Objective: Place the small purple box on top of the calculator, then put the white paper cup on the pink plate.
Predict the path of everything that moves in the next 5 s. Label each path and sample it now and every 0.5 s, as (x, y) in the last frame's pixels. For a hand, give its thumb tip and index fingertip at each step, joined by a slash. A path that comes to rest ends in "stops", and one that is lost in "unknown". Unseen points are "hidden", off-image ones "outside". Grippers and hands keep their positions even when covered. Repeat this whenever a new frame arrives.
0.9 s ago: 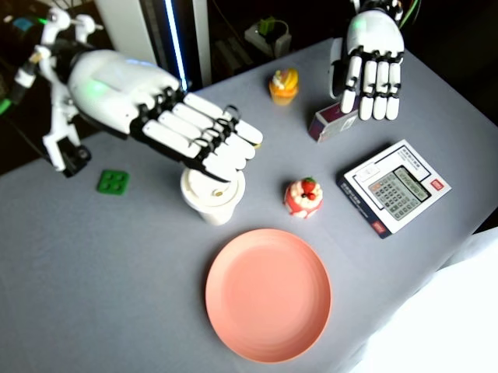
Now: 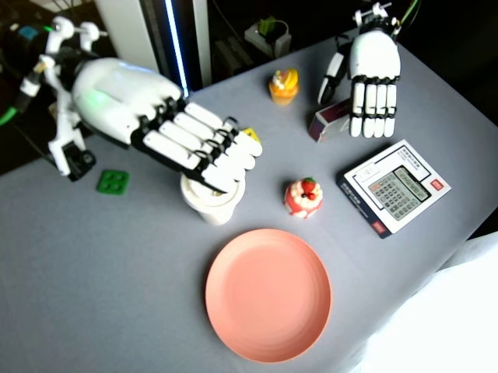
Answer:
small purple box: (335, 120) (331, 118) (339, 109) (378, 112) (408, 138) (404, 158) (402, 170) stops
left robot hand: (191, 141)/(258, 151) (191, 143)/(258, 153) (192, 145)/(258, 155) (192, 146)/(259, 156) (193, 148)/(259, 159) (192, 150)/(256, 163) (192, 151)/(257, 163) (192, 150)/(256, 162) (198, 150)/(261, 160) (215, 165)/(265, 178) (221, 168)/(268, 191)
right robot hand: (321, 103)/(355, 134) (327, 103)/(343, 137) (336, 97)/(351, 129) (369, 102)/(392, 133) (392, 133)/(420, 160) (388, 152)/(414, 180) (390, 160)/(429, 193) (377, 152)/(446, 190) (376, 127)/(460, 144) (368, 107)/(450, 100) (367, 107)/(446, 101)

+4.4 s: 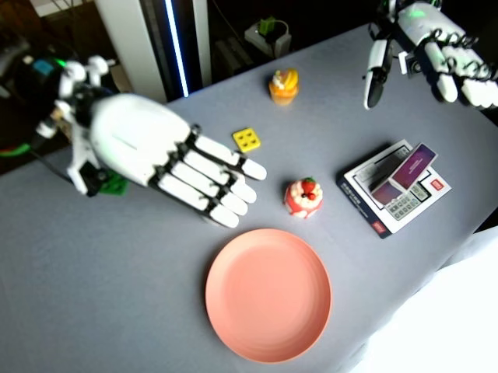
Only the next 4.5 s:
white paper cup: (213, 192) (218, 192) (222, 193) (230, 200) (250, 235) (263, 261) stops
left robot hand: (213, 165)/(264, 176) (220, 168)/(268, 188) (227, 170)/(272, 201) (234, 178)/(279, 220) (244, 205)/(300, 262) (251, 226)/(315, 295) (263, 223)/(326, 289) (269, 219)/(334, 285) (245, 182)/(322, 228) (222, 138)/(310, 151)
right robot hand: (368, 107)/(451, 99) (368, 107)/(447, 101) (367, 107)/(443, 102) (367, 106)/(441, 103) (367, 106)/(442, 103) (368, 105)/(444, 103) (365, 106)/(441, 104) (364, 107)/(438, 104) (363, 100)/(439, 96) (360, 89)/(438, 85)

